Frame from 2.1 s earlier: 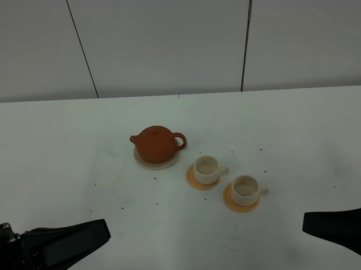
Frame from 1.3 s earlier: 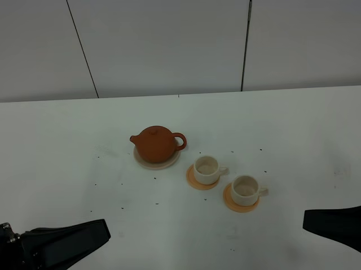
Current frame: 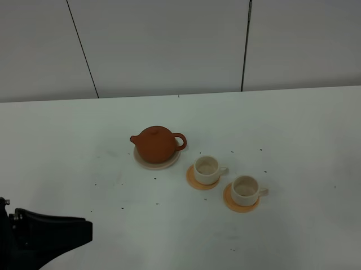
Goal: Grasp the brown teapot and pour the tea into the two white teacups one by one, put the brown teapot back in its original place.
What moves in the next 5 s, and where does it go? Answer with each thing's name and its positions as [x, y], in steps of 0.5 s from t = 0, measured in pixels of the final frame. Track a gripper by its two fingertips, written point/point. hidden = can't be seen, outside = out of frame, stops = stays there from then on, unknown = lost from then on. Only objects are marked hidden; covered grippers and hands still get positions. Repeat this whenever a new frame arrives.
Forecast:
left gripper: [88, 223]/[92, 233] [69, 250]/[73, 259] outside outside outside outside outside outside [48, 214]/[56, 222] [92, 141]/[95, 148] [127, 116]/[129, 121]

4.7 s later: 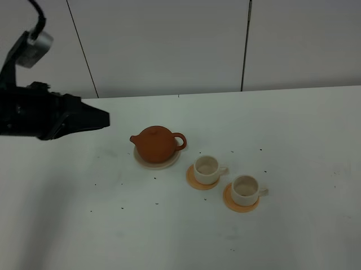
left gripper: [108, 115]/[109, 121] [137, 116]/[140, 121] [167, 117]/[170, 121] [179, 124]/[183, 127] [181, 132]/[184, 135] [182, 135]/[185, 138] [182, 136]/[186, 140] [182, 137]/[185, 141] [182, 140]/[185, 143] [181, 140]/[184, 143] [179, 141]/[182, 144]

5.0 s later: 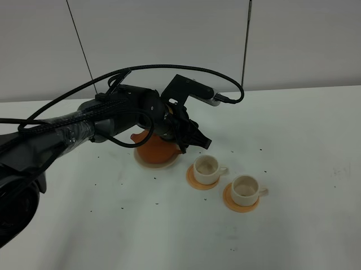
left gripper: [179, 141]/[182, 145] [180, 138]/[183, 141] [181, 139]/[184, 143] [181, 141]/[184, 144] [181, 142]/[184, 146] [181, 144]/[184, 148] [177, 144]/[181, 148] [184, 146]/[188, 150] [189, 149]/[193, 153] [186, 151]/[191, 155] [183, 152]/[188, 157]

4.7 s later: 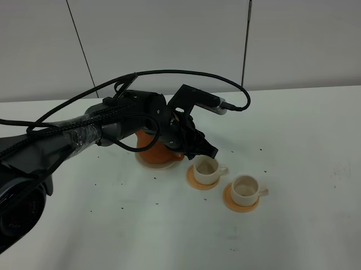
left gripper: [184, 151]/[189, 155] [183, 153]/[187, 157] [181, 155]/[186, 159] [181, 154]/[185, 158] [183, 149]/[188, 153] [184, 153]/[189, 157] [183, 154]/[188, 159] [182, 153]/[187, 157] [183, 148]/[187, 152] [181, 152]/[185, 156] [178, 157]/[182, 161]

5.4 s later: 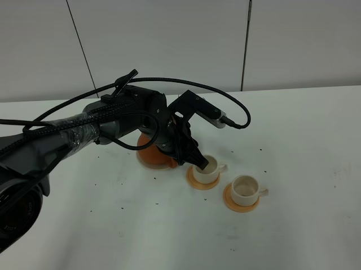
brown teapot: [157, 147] [157, 147] [157, 148] [156, 148] [154, 146] [151, 145] [151, 144] stops
left gripper: [176, 160]/[180, 164] [173, 163]/[178, 167] [170, 163]/[175, 167] [166, 163]/[171, 167] [161, 163]/[166, 167] [155, 164]/[161, 167] [151, 166]/[156, 169] [151, 168]/[157, 171] [147, 169]/[153, 172] [139, 170]/[145, 173] [131, 170]/[136, 174]

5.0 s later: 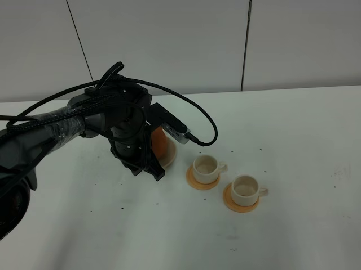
brown teapot: [148, 143] [148, 143] [148, 143] [148, 143] [148, 143] [148, 143] [148, 143] [149, 143] [150, 140] [152, 138] [153, 138]
left gripper: [131, 170]/[136, 174] [128, 168]/[138, 175] [111, 165]/[123, 172] [111, 165]/[125, 172] [114, 162]/[133, 170] [120, 159]/[138, 166] [122, 157]/[140, 164] [127, 158]/[140, 163] [133, 157]/[139, 159] [137, 156]/[142, 158] [138, 155]/[144, 157]

